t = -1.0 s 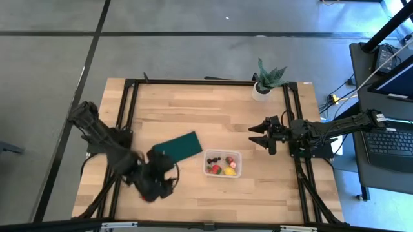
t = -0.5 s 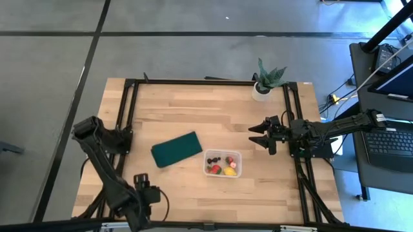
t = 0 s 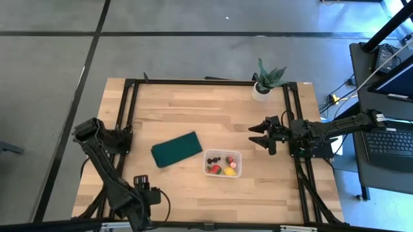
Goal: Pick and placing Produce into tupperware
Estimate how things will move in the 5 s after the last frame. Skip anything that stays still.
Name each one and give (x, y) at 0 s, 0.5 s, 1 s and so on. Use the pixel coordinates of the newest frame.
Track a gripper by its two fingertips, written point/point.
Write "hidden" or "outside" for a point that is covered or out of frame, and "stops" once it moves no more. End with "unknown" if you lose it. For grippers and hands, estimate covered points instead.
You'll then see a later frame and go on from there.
robot's left gripper: (150, 192)/(150, 207) (145, 189)/(143, 202) (148, 189)/(143, 202) (147, 191)/(143, 202) (148, 194)/(145, 203) (150, 193)/(149, 199) (173, 192)/(173, 198) (216, 161)/(217, 168) (223, 157)/(224, 163) (223, 156)/(224, 163) (218, 117)/(221, 125)
robot's right gripper: (249, 138)/(248, 130) (249, 139)/(248, 130) (249, 139)/(248, 130) (249, 139)/(248, 130) (249, 139)/(249, 130) (249, 139)/(249, 130) (249, 139)/(249, 130) (249, 138)/(249, 130) (249, 139)/(249, 130) (249, 139)/(249, 130) (252, 131)/(251, 120)

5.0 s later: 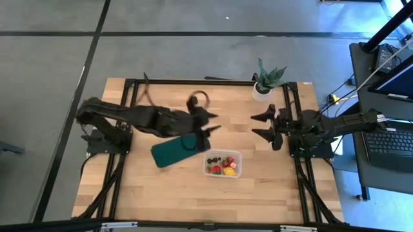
robot's left gripper: (218, 117)/(221, 125) (183, 84)/(187, 92) (150, 89)/(154, 96) (139, 93)/(144, 97) (142, 95)/(147, 100) (149, 101)/(154, 105) stops
robot's right gripper: (252, 131)/(251, 120) (266, 94)/(272, 81) (269, 97)/(277, 87) (270, 98)/(278, 90) (273, 97)/(282, 90) (271, 98)/(279, 92) stops

